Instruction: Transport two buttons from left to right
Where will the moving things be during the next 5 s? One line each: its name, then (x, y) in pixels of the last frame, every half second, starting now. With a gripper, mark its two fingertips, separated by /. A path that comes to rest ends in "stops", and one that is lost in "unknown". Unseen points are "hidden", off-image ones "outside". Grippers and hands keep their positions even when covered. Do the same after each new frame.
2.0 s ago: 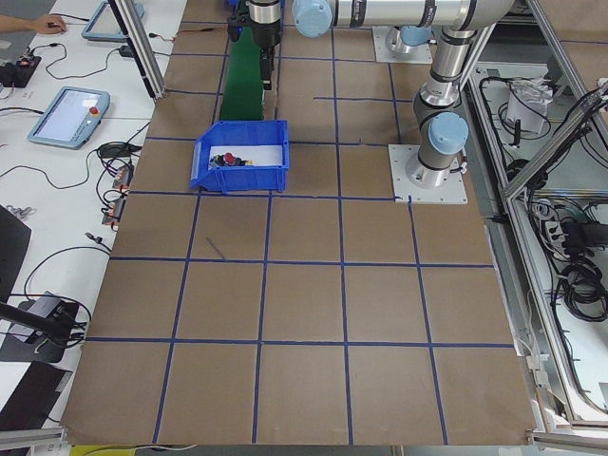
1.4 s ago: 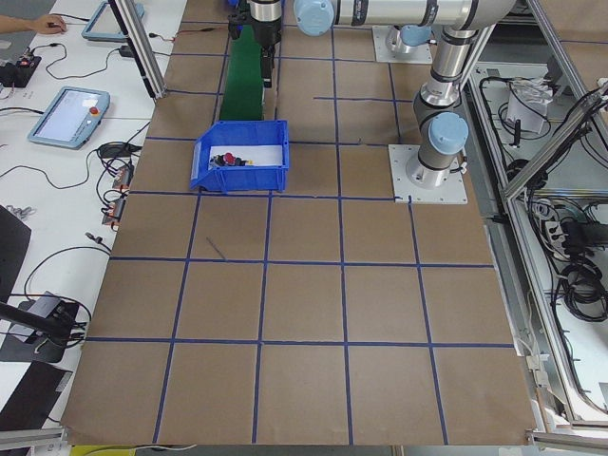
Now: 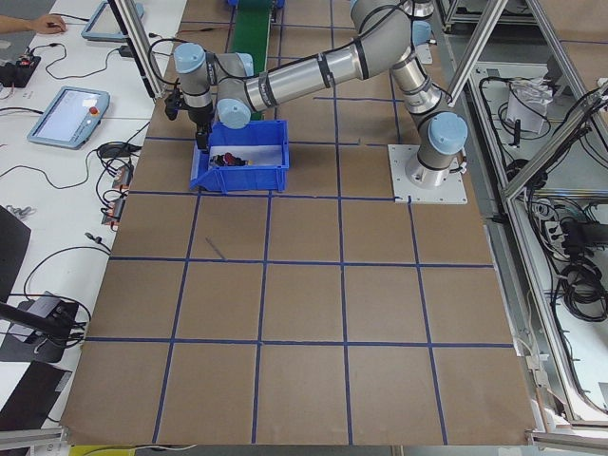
red push button: (224, 160) (224, 160) (224, 160) (224, 157) (223, 138) (222, 119) (224, 100) (233, 81) (239, 75) (242, 78) (246, 82)
robot's left gripper: (207, 153)/(209, 134) (210, 164)/(212, 145) (213, 166)/(215, 149) (218, 167)/(219, 155) (217, 164)/(218, 158) (213, 144)/(214, 137) (219, 105)/(219, 98) (229, 83)/(228, 77) (234, 82)/(233, 76) (238, 85)/(236, 79) (234, 84)/(230, 68)

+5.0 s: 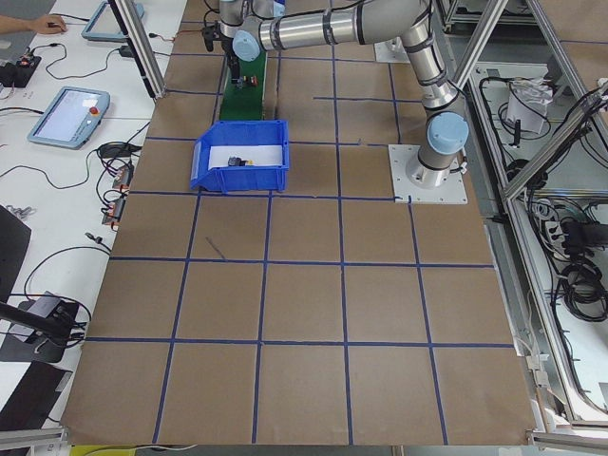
red push button: (246, 82) hidden hidden hidden (247, 71) (247, 70) (247, 68) (248, 66) (247, 58) (246, 49) hidden
yellow push button: (240, 162) (240, 162) (240, 162) (240, 162) (240, 162) (240, 162) (240, 162) (239, 160) (235, 136) (231, 108) (232, 93)
robot's left gripper: (234, 84)/(230, 68) (217, 104)/(217, 85) (222, 136)/(225, 115) (228, 157)/(231, 136) (234, 166)/(237, 147) (238, 169)/(240, 151) (241, 171)/(243, 154) (241, 168)/(242, 157) (234, 150)/(235, 141) (234, 114)/(236, 105) (229, 96)/(229, 88)
robot's right gripper: outside outside outside (263, 19)/(264, 6) (243, 41)/(245, 28) (236, 62)/(239, 48) (236, 70)/(239, 56) (238, 75)/(241, 61) (241, 73)/(242, 65) (242, 64)/(242, 59) (236, 32)/(237, 27)

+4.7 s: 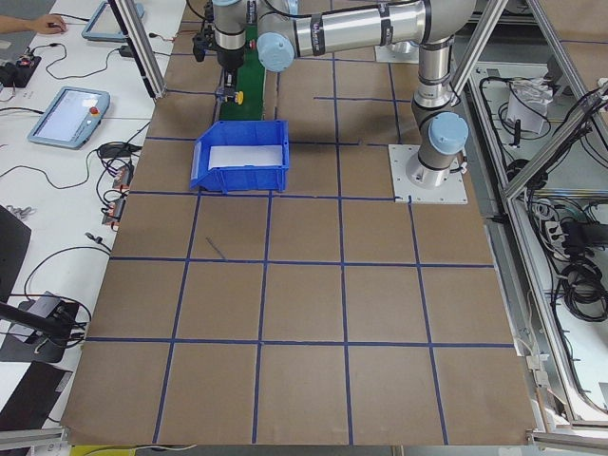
yellow push button: (230, 96) (233, 91) (236, 85) (239, 82) (240, 90) (242, 94) (242, 92) (242, 89) (243, 87) stops
robot's left gripper: (231, 102)/(232, 94) (230, 93)/(230, 85) (239, 85)/(238, 78) (240, 87)/(239, 79) (234, 92)/(233, 76) (233, 101)/(234, 84) (247, 97)/(247, 79) (255, 90)/(253, 72) stops
robot's right gripper: (239, 52)/(239, 48) (235, 17)/(236, 12) outside outside outside outside outside outside outside outside outside

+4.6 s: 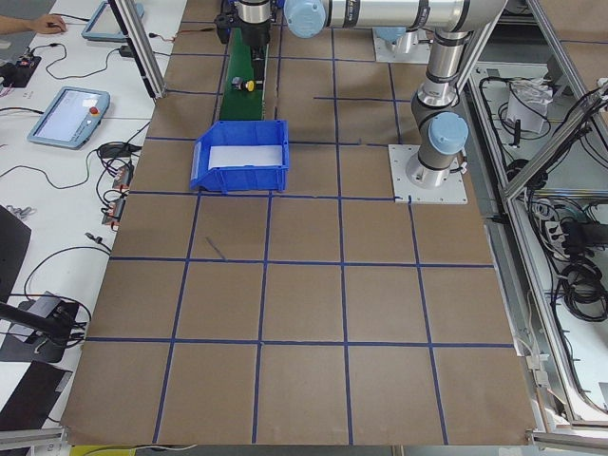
yellow push button: (243, 85) (243, 82) (243, 80) (243, 78) (244, 75) (244, 73) (244, 71) (245, 69) (245, 67) (245, 64) (245, 62)
robot's right gripper: outside outside outside outside (232, 5)/outside (232, 25)/(240, 14) (236, 41)/(245, 30) (239, 54)/(248, 42) (238, 59)/(247, 47) (236, 62)/(245, 50) (236, 65)/(245, 53)

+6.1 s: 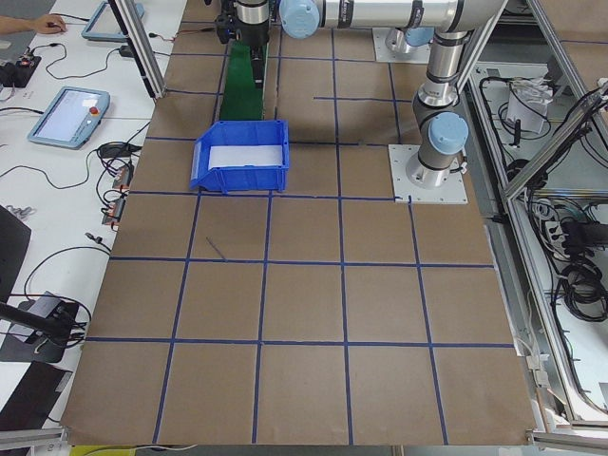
robot's right gripper: (234, 40)/(236, 34) (235, 4)/outside outside outside outside outside outside stops

